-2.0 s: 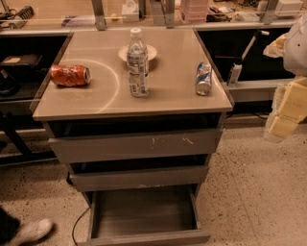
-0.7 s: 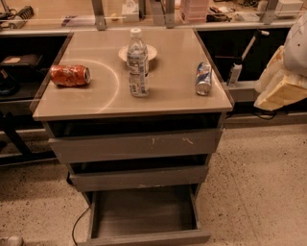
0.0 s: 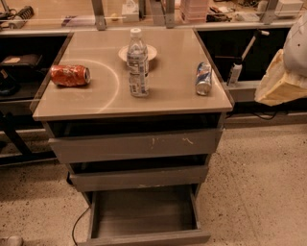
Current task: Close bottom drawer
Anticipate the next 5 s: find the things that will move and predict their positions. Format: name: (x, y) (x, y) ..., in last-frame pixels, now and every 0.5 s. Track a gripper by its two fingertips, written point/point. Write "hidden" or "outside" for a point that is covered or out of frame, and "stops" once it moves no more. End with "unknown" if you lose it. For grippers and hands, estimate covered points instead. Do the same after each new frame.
robot gripper with yellow fingers: (256, 96)/(257, 100) (257, 101)/(257, 105) (255, 127)/(256, 132) (248, 175)/(249, 180) (243, 205)/(245, 210) (235, 218)/(238, 223) (210, 244)/(212, 244) outside outside outside outside

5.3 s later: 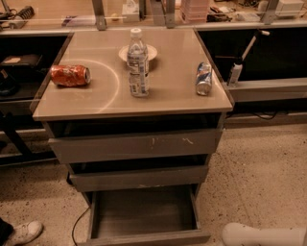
gray wooden drawer: (144, 215) (144, 215) (144, 215) (144, 215) (144, 215) (144, 215) (144, 214) (144, 211) (143, 206) (143, 201) (143, 197)
robot gripper with yellow fingers: outside outside outside outside outside outside (190, 241)/(191, 243) (189, 235)/(190, 238) (188, 228)/(188, 232) (186, 221)/(187, 225) (184, 215)/(185, 219)

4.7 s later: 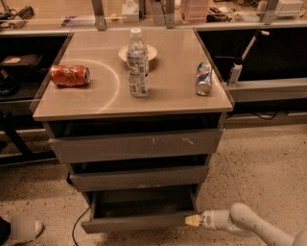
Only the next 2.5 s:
gray wooden drawer: (143, 200) (143, 195) (142, 191) (142, 187) (141, 184) (141, 182)
robot gripper with yellow fingers: (186, 219)/(186, 222) (183, 214)/(184, 217) (181, 208)/(182, 211) (181, 204)/(181, 207) (182, 203)/(183, 206) (184, 202)/(184, 205)

